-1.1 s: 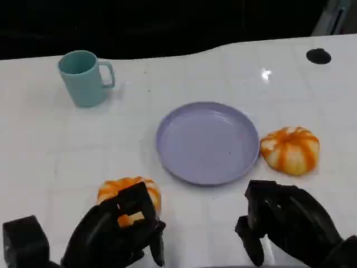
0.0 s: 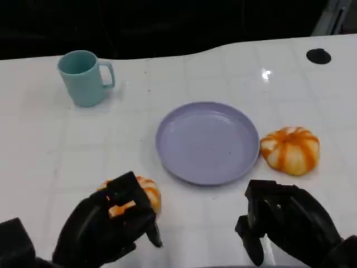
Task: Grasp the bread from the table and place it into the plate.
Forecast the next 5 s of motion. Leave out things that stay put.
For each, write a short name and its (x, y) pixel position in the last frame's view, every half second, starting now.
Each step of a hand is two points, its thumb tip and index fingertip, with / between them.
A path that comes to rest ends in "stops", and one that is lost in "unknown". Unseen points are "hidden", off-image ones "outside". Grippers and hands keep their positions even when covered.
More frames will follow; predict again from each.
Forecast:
orange-striped bread roll: (129, 204) (129, 204) (129, 204) (130, 204) (130, 203) (127, 198) (134, 175) (152, 159) (175, 147) (197, 135) (189, 145)
left black robot hand: (160, 246)/(152, 214) (152, 237)/(163, 178) (138, 245)/(155, 171) (131, 242)/(147, 177) (128, 233)/(141, 183) (124, 223)/(132, 183) (131, 202)/(136, 163) (147, 185)/(155, 146) (168, 171)/(180, 133) (188, 156)/(206, 120) (190, 156)/(213, 104)
right black robot hand: (259, 264)/(254, 231) (258, 264)/(253, 231) (258, 265)/(253, 231) (258, 265)/(253, 231) (259, 266)/(254, 232) (259, 266)/(254, 232) (259, 266)/(254, 232) (259, 267)/(254, 234) (257, 267)/(253, 236) stops

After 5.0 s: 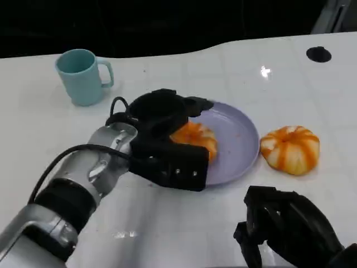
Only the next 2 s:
left black robot hand: (190, 156)/(213, 104) (191, 163)/(205, 111) (180, 173)/(195, 141) (167, 232)/(157, 197) (161, 255)/(154, 207)

